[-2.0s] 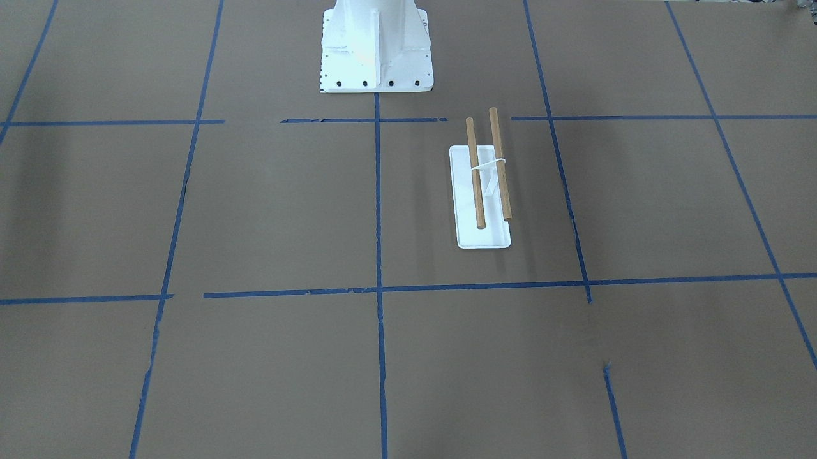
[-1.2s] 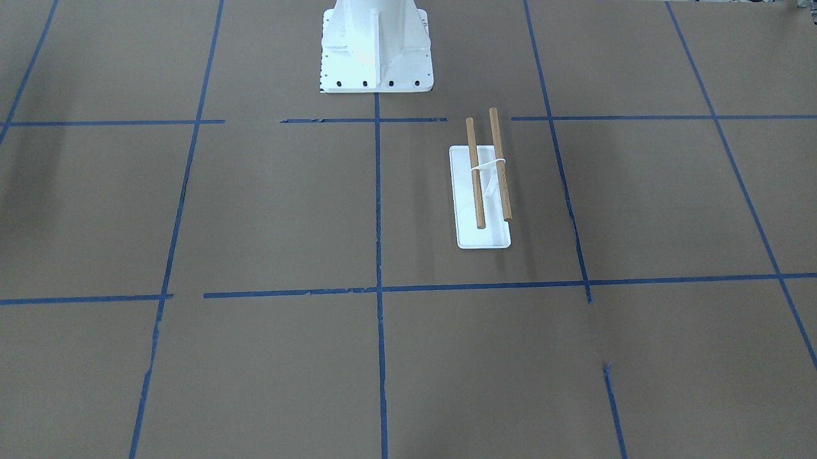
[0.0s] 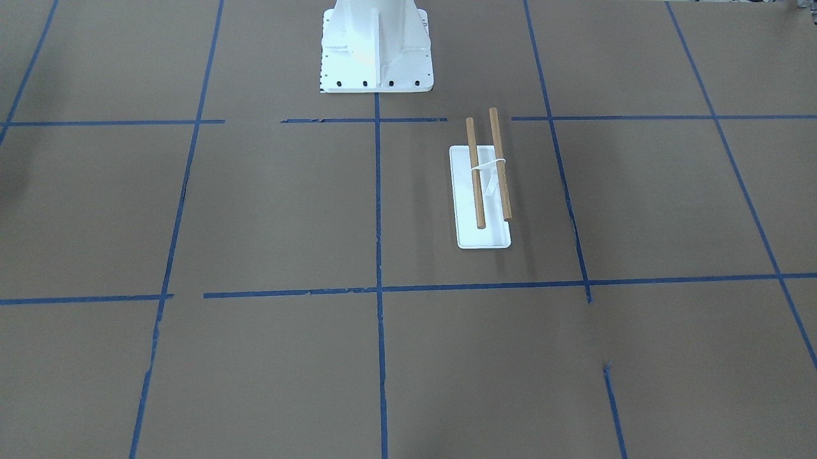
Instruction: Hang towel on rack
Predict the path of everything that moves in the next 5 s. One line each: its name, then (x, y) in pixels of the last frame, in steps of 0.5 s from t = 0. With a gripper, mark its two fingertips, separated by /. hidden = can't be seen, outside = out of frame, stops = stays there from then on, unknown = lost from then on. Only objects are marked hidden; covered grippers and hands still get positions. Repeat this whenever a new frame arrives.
purple towel: hidden hidden hidden (19, 252) (78, 276) (178, 255) (266, 236) (314, 223) (329, 218) (336, 216) (340, 215)
robot's left gripper: outside outside outside outside outside/(777, 196) (673, 198)/(631, 197) (500, 175)/(464, 189) (432, 190)/(405, 215) (405, 181)/(385, 213) (387, 182)/(368, 215) (379, 175)/(360, 206)
robot's right gripper: outside outside outside outside (28, 245)/(26, 246) (152, 222)/(151, 223) (254, 197)/(253, 197) (301, 184)/(300, 184) (315, 180)/(314, 180) (325, 175)/(324, 176) (326, 176)/(325, 176)

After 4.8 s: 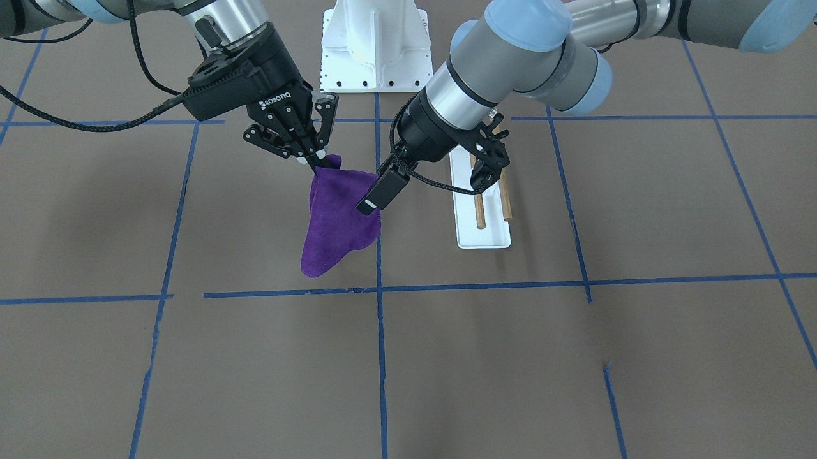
purple towel: (340, 214) (340, 215) (356, 211) (383, 202) (410, 194) (443, 199) (469, 203) (486, 206) (484, 208) (476, 210) (476, 210)
robot's left gripper: (382, 177)/(363, 210) (368, 182)/(360, 195) (366, 188)/(365, 189) (375, 182)/(375, 183) (429, 149)/(428, 149) (491, 155)/(491, 155) (567, 171)/(566, 171) (585, 182)/(583, 182) (623, 188)/(593, 185) (739, 201)/(693, 187) outside/(808, 175)
robot's right gripper: (326, 175)/(325, 176) (325, 177)/(324, 177) (324, 177)/(322, 178) (317, 167)/(279, 177) (247, 180)/(188, 192) (135, 206)/(69, 226) (26, 219)/outside (5, 221)/outside outside outside outside

